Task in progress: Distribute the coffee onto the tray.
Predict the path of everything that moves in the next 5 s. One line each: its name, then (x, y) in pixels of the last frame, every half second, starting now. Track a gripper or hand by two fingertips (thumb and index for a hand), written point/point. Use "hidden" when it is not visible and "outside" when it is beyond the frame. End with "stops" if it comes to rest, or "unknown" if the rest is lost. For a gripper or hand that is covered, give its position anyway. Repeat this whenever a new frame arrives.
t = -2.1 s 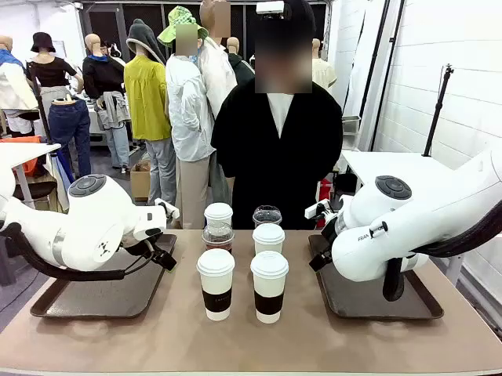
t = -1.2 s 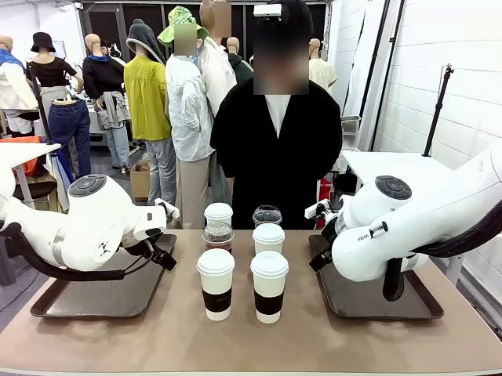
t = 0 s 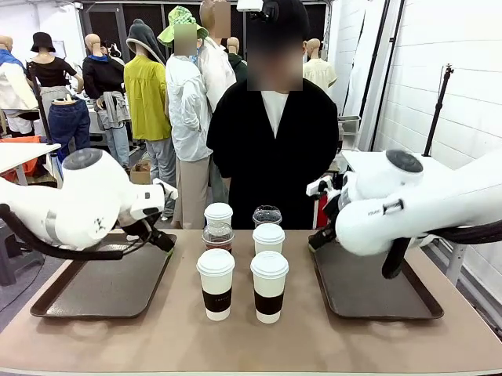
hand on the left: outside outside outside outside outside outside outside (190, 215)/(181, 222) (189, 215)/(164, 230) (225, 239)/(188, 266) (235, 251)/(211, 273)
robot's left gripper: (171, 252)/(149, 238) (167, 222)/(145, 207) (165, 219)/(142, 204) (163, 213)/(144, 197) (160, 210)/(147, 195) (163, 208)/(150, 195) stops
robot's right gripper: (334, 234)/(312, 248) (342, 200)/(321, 214) (340, 201)/(320, 216) (345, 191)/(328, 203) (355, 190)/(343, 204) (356, 193)/(349, 207) stops

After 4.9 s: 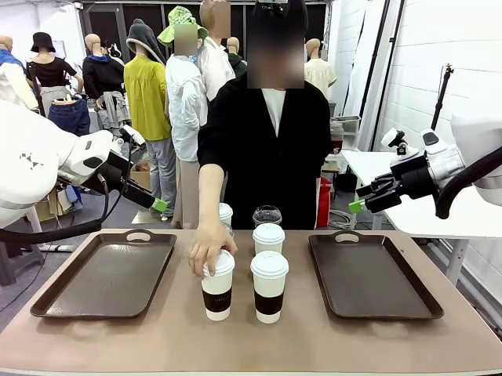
white paper cup with black sleeve: (217, 284) (213, 279) (216, 215) (206, 164) (181, 172) (149, 188) (116, 212) (81, 246) (73, 257) (73, 261) (72, 265)
hand on the left: (235, 252)/(212, 275) (231, 246)/(206, 266) (232, 181)/(209, 186) (217, 136)/(198, 136) (194, 146)/(172, 144) (163, 165)/(140, 161) (131, 189)/(105, 186) (96, 217)/(62, 223) (109, 215)/(80, 216) (135, 204)/(113, 199) (159, 196)/(143, 188)
robot's right gripper: (356, 194)/(349, 208) (357, 195)/(350, 209) (358, 193)/(351, 207) (355, 183)/(350, 195) (357, 176)/(354, 189) (356, 188)/(359, 201) (354, 201)/(359, 214) (354, 201)/(359, 214) (351, 203)/(356, 216) (342, 211)/(346, 222) (332, 217)/(336, 228)

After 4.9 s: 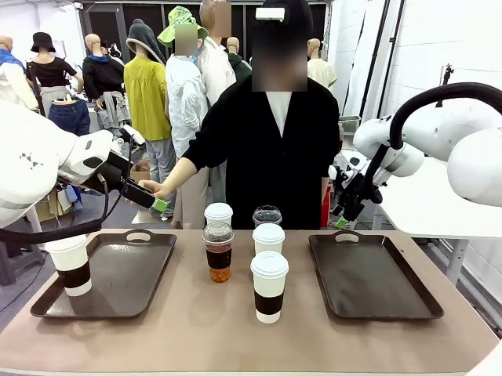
white paper cup with black sleeve: (268, 252) (268, 252) (268, 252) (268, 252) (268, 252) (268, 252) (268, 252) (268, 252) (271, 233) (275, 200) (265, 158)
hand on the left: (155, 196)/(139, 185) (176, 196)/(159, 199) (214, 203)/(206, 210) (219, 227)/(213, 237) (215, 228)/(209, 237) (212, 227)/(206, 236) (211, 227)/(204, 236) (210, 227)/(204, 237) (208, 215)/(200, 223) (203, 195)/(193, 201) (219, 151)/(198, 158)
hand on the right: outside outside outside (308, 225)/(311, 233) (312, 196)/(315, 204) (283, 175)/(289, 184) (261, 208)/(273, 224) (253, 227)/(268, 247) (256, 206)/(272, 224) (260, 171)/(276, 186) (253, 128)/(262, 139)
robot's right gripper: (334, 216)/(337, 227) (327, 219)/(331, 231) (323, 225)/(328, 237) (320, 227)/(326, 237) (321, 227)/(326, 238) (312, 226)/(316, 237) (293, 223)/(297, 233) (294, 223)/(297, 232) (318, 226)/(322, 235) stops

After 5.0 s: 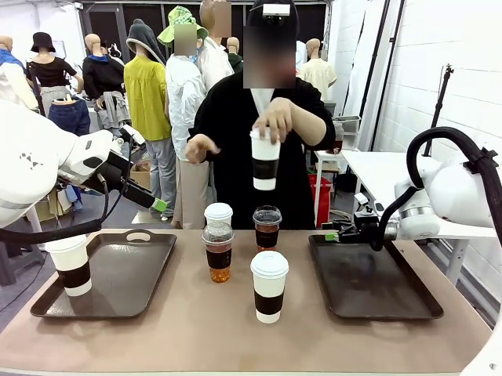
white paper cup with black sleeve: (265, 158) (240, 155) (227, 172) (176, 184) (124, 210) (95, 229) (88, 241) (87, 245) stops
hand on the left: (219, 151)/(198, 158) (227, 132)/(231, 144) (222, 150)/(225, 168) (182, 159)/(163, 175) (130, 184)/(107, 193) (103, 202)/(76, 208) (96, 212)/(67, 220) (132, 204)/(112, 202) (194, 212)/(184, 215) outside outside
hand on the right: (253, 128)/(262, 139) (238, 127)/(233, 137) (232, 139)/(231, 157) (285, 213)/(290, 222) (304, 225)/(308, 234) (305, 224)/(309, 234) (305, 224)/(309, 234) (305, 225)/(309, 235) outside outside outside
robot's right gripper: (321, 228)/(325, 237) (322, 228)/(325, 237) (322, 228)/(325, 237) (314, 227)/(318, 236) (300, 223)/(304, 233) (289, 224)/(293, 235) (290, 225)/(293, 235) (286, 226)/(290, 237) (282, 227)/(285, 238) (276, 227)/(279, 238) (271, 227)/(275, 238)

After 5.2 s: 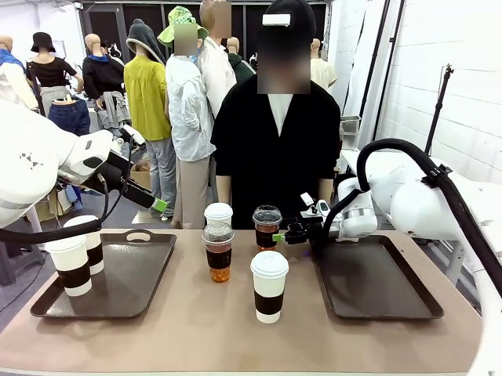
clear iced coffee cup with dome lid: (267, 230) (267, 230) (267, 230) (266, 230) (285, 217) (314, 215) (332, 223) (334, 230) stops
hand on the left: outside outside outside outside (189, 215)/(180, 223) (157, 189)/(146, 195) (172, 184)/(159, 188) (244, 220)/(227, 225) (276, 237)/(256, 251) (289, 253)/(270, 271) (285, 245)/(271, 264)
robot's right gripper: (269, 227)/(272, 237) (262, 229)/(266, 239) (260, 231)/(264, 240) (260, 232)/(263, 239) (275, 216)/(279, 222) (311, 210)/(314, 217) (327, 224)/(330, 232) (327, 229)/(330, 238) (328, 228)/(329, 237) (328, 229)/(330, 237) (330, 230)/(333, 239)

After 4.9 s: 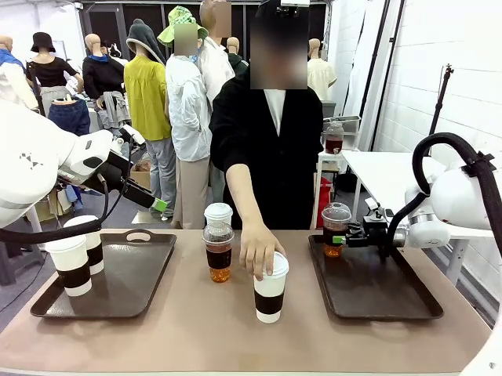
white paper cup with black sleeve: (269, 287) (270, 240) (254, 177) (194, 155) (149, 183) (104, 211) (99, 230) stops
hand on the left: (285, 255)/(270, 274) (283, 204)/(271, 219) (260, 143)/(245, 157) (203, 127)/(183, 131) (157, 157)/(136, 161) (112, 186)/(88, 191) (106, 203)/(81, 206) (128, 190)/(111, 190) (204, 218)/(197, 226) outside outside
robot's right gripper: (330, 230)/(332, 239) (334, 232)/(337, 241) (344, 235)/(345, 243) (351, 240)/(352, 249) (350, 240)/(351, 248) (352, 240)/(352, 248) (350, 245)/(352, 254) (338, 248)/(341, 259) (315, 251)/(319, 264) (291, 249)/(293, 262) (271, 248)/(271, 261)

